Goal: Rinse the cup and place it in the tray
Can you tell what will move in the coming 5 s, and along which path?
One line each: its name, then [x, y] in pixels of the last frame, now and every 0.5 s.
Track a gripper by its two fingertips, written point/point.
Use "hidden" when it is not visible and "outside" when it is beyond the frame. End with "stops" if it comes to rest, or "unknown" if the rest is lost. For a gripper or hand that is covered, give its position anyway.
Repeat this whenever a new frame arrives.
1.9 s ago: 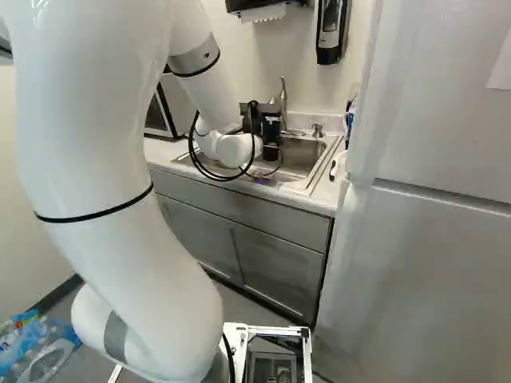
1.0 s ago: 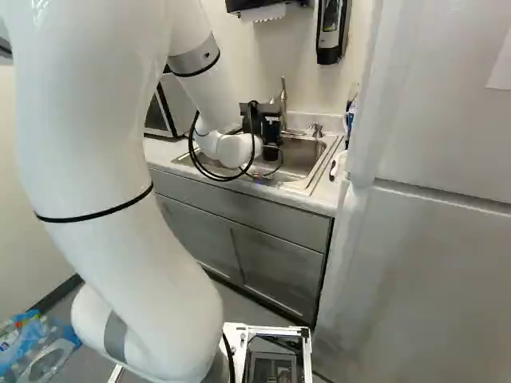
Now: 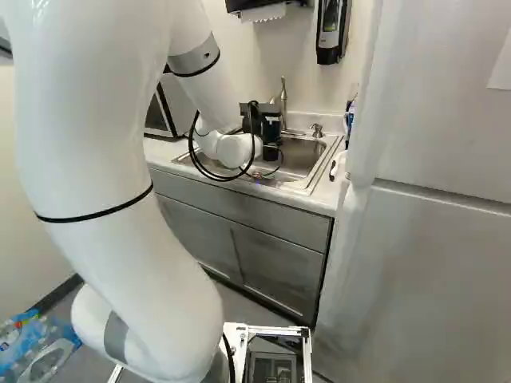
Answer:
dark blue cup: [271, 141] [267, 141] [263, 141] [253, 139] [242, 132] [235, 126] [228, 123] stops
black robot gripper: [263, 136]/[282, 140] [259, 137]/[278, 140] [255, 137]/[274, 140] [244, 135]/[263, 138] [234, 128]/[253, 131] [227, 121]/[246, 124] [220, 118]/[239, 121] [219, 117]/[238, 122] [221, 115]/[238, 125] [223, 114]/[236, 127] [225, 114]/[235, 130]

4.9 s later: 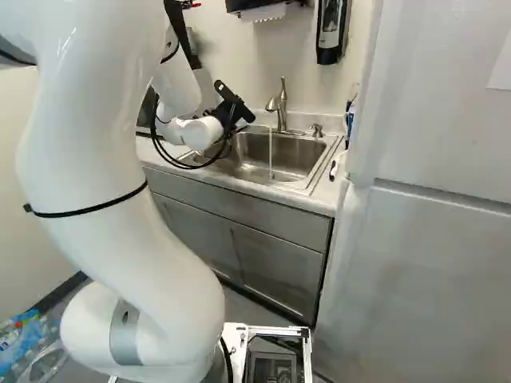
black robot gripper: [224, 114]/[235, 129] [226, 114]/[233, 131] [229, 115]/[232, 133] [231, 116]/[230, 135] [232, 117]/[228, 135] [233, 118]/[226, 136] [233, 118]/[227, 136] [232, 117]/[228, 136] [230, 115]/[231, 134] [228, 115]/[232, 133] [226, 114]/[234, 131]

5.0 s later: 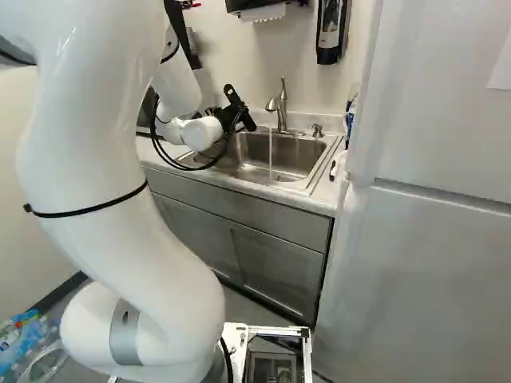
dark blue cup: [231, 123] [230, 122] [229, 122] [228, 122] [227, 122] [225, 121] [222, 118] [219, 116] [214, 114] stops
black robot gripper: [226, 114]/[234, 131] [224, 114]/[236, 129] [222, 115]/[237, 127] [221, 116]/[237, 124] [220, 117]/[238, 121] [217, 116]/[237, 119] [214, 114]/[234, 116] [211, 111]/[230, 113] [206, 109]/[225, 111] stops

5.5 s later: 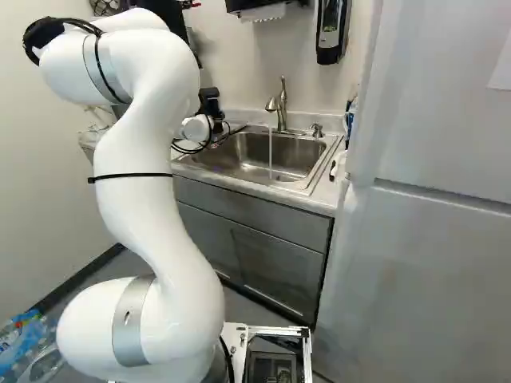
black robot gripper: [204, 113]/[224, 115] [203, 112]/[226, 114] [201, 111]/[229, 114] [199, 110]/[232, 113] [197, 103]/[230, 106] [196, 96]/[229, 99] [195, 89]/[228, 92] [193, 86]/[228, 89] [195, 84]/[229, 87] [201, 76]/[236, 79] [210, 67]/[244, 70]

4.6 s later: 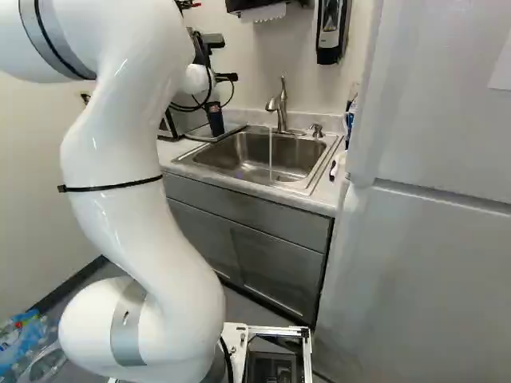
black robot gripper: [203, 74]/[237, 77] [212, 65]/[246, 68] [222, 60]/[256, 62] [234, 59]/[268, 62] [245, 62]/[279, 64] [251, 66]/[283, 68] [252, 69]/[283, 71] [252, 70]/[283, 73] [252, 72]/[283, 75] stops

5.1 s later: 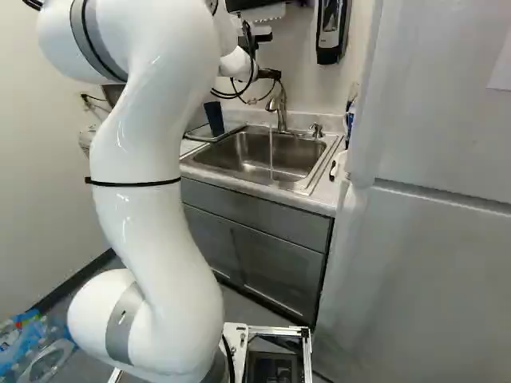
black robot gripper: [248, 73]/[280, 77] [246, 75]/[280, 80] [244, 81]/[278, 87] [249, 82]/[285, 88] [252, 88]/[290, 93] [251, 100]/[290, 102] [245, 113]/[286, 116] [245, 112]/[287, 115] [249, 103]/[289, 106] [252, 93]/[292, 96] [251, 79]/[289, 80]

